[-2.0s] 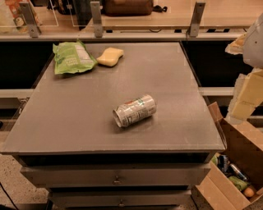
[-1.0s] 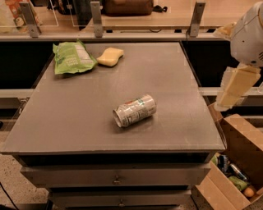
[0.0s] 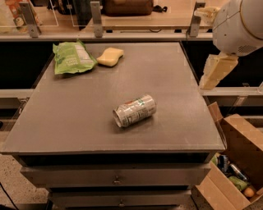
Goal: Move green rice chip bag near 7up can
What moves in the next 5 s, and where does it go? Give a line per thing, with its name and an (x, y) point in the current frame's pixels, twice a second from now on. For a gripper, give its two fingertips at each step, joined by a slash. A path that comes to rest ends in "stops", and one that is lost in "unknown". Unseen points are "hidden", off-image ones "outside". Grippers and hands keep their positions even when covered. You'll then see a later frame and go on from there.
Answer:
robot gripper: (195, 13)/(202, 88) (167, 8)/(181, 77) (138, 3)/(159, 67) (118, 0)/(144, 59) (114, 0)/(142, 57) (113, 1)/(138, 59) (104, 0)/(126, 59) (95, 4)/(114, 58) (86, 8)/(102, 57) (84, 19)/(99, 62) (82, 30)/(97, 67)

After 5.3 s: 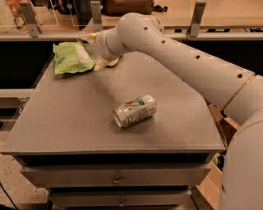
green rice chip bag: (73, 58) (73, 58) (73, 58) (73, 58) (73, 57) (72, 56) (71, 54) (71, 52) (74, 52) (76, 52) (83, 53)
robot gripper: (81, 38)/(95, 70) (81, 42)/(94, 71) (81, 43)/(93, 71) (81, 43)/(92, 70) (81, 44)/(91, 71) (82, 48)/(90, 68) (84, 52)/(89, 63) (87, 55)/(89, 60) (90, 54)/(92, 59) (93, 54)/(95, 58) (100, 53)/(101, 58)

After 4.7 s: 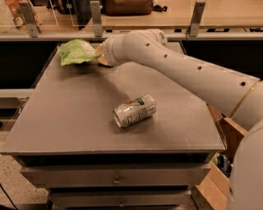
green rice chip bag: (77, 52) (85, 54) (94, 55) (102, 58) (112, 62) (114, 63) (120, 66) (124, 68) (127, 70) (127, 72) (127, 74)
yellow sponge: hidden (111, 57) (112, 57) (116, 58) (123, 60) (125, 61) (131, 64) (135, 65) (137, 65) stops
robot gripper: (95, 53)/(96, 58) (103, 53)/(104, 59) (113, 53)/(114, 59) (121, 55)/(123, 61) (133, 60)/(135, 66) (135, 61)/(137, 67) (141, 65)/(143, 71) (146, 66)/(148, 73) (148, 67)/(151, 73) (148, 71)/(151, 77) (149, 73)/(152, 80)

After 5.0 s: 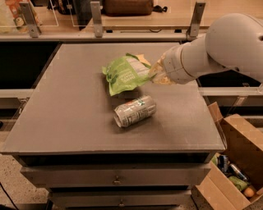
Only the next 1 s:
green rice chip bag: (127, 74) (129, 77) (131, 80)
robot gripper: (149, 73)/(152, 80) (144, 61)/(162, 91) (138, 48)/(171, 102)

